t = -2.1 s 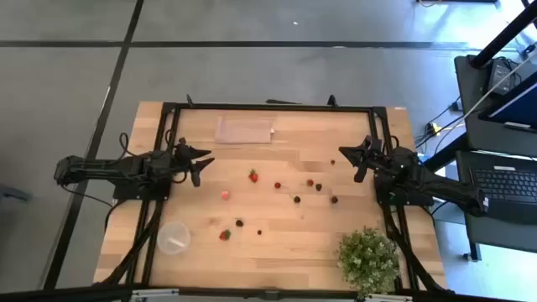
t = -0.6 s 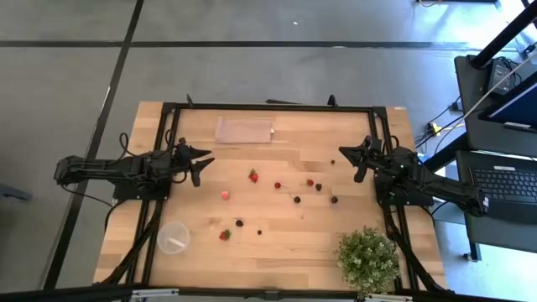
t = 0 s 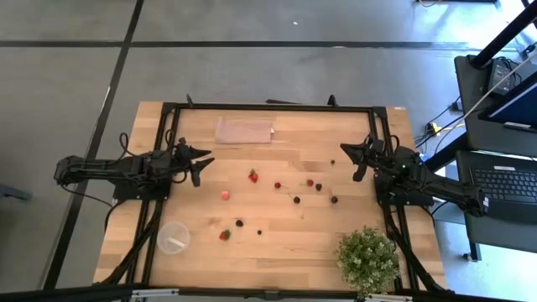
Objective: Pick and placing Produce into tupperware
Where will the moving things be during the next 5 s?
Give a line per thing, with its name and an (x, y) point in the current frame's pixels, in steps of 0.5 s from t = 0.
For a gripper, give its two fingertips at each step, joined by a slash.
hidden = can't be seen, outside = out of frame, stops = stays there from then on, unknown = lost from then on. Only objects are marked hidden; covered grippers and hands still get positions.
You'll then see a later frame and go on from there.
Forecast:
robot's left gripper: (212, 153)/(215, 159) (211, 150)/(214, 156) (213, 151)/(216, 159) (215, 152)/(216, 165) (216, 153)/(216, 166) (224, 166)/(224, 180) (226, 188)/(223, 201) (226, 191)/(224, 204) (227, 191)/(226, 203) (227, 194)/(227, 200) (219, 193)/(219, 198)

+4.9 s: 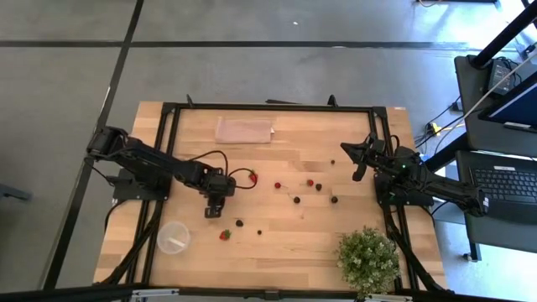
robot's left gripper: (223, 196)/(222, 201) (194, 194)/(195, 199) (181, 218)/(182, 223) (173, 232)/(175, 237) (173, 230)/(177, 238) (178, 221)/(183, 236) (214, 215)/(220, 230) (232, 228)/(232, 245) (227, 226)/(228, 243) stops

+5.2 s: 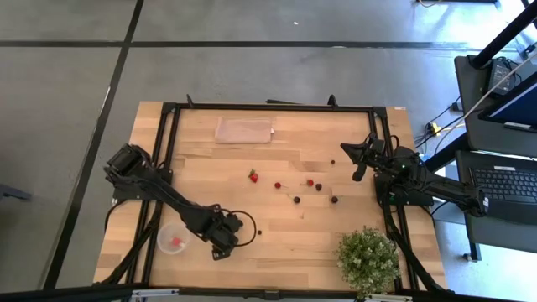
robot's left gripper: (223, 226)/(227, 242) (224, 226)/(227, 242) (224, 229)/(226, 238) (224, 230)/(226, 237) (220, 230)/(222, 236) (177, 235)/(180, 241) (171, 229)/(176, 235) (172, 229)/(177, 235) (171, 228)/(177, 237) (199, 222)/(202, 232) (236, 206)/(237, 216)

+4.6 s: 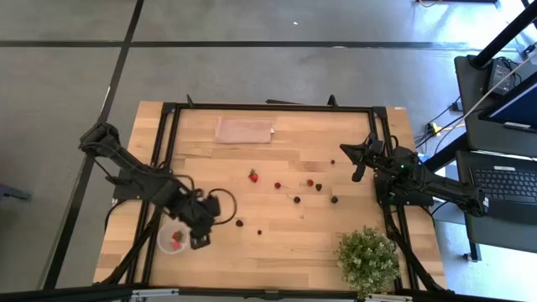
robot's left gripper: (211, 220)/(212, 231) (238, 205)/(239, 216) (241, 205)/(241, 219) (239, 213)/(239, 226) (242, 217)/(240, 229) (241, 219)/(240, 230) (241, 220)/(240, 227) (237, 221)/(236, 226) (206, 221)/(207, 227) (175, 232)/(178, 237) (173, 230)/(177, 236)

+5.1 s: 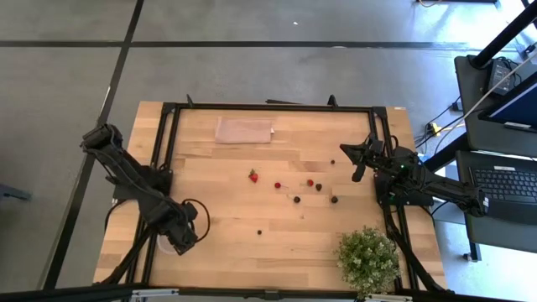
robot's left gripper: (174, 231)/(177, 236) (173, 229)/(178, 237) (177, 230)/(182, 240) (235, 209)/(238, 219) (257, 200)/(260, 216) (266, 223)/(266, 237) (262, 221)/(266, 234) (258, 221)/(263, 232) (260, 226)/(264, 236) stops

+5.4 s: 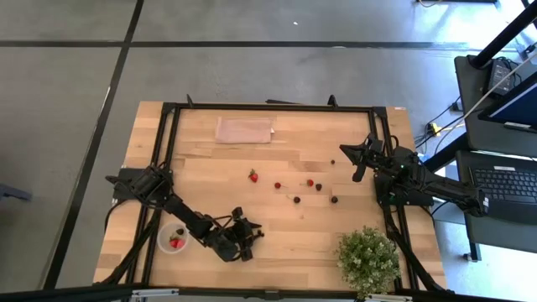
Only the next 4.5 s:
robot's left gripper: (260, 226)/(261, 233) (260, 227)/(260, 230) (262, 228)/(263, 230) (253, 216)/(253, 218) (212, 221)/(212, 223) (171, 238)/(172, 239) (172, 234)/(174, 237) (171, 233)/(176, 238) (181, 232)/(186, 240) (225, 188)/(229, 201)

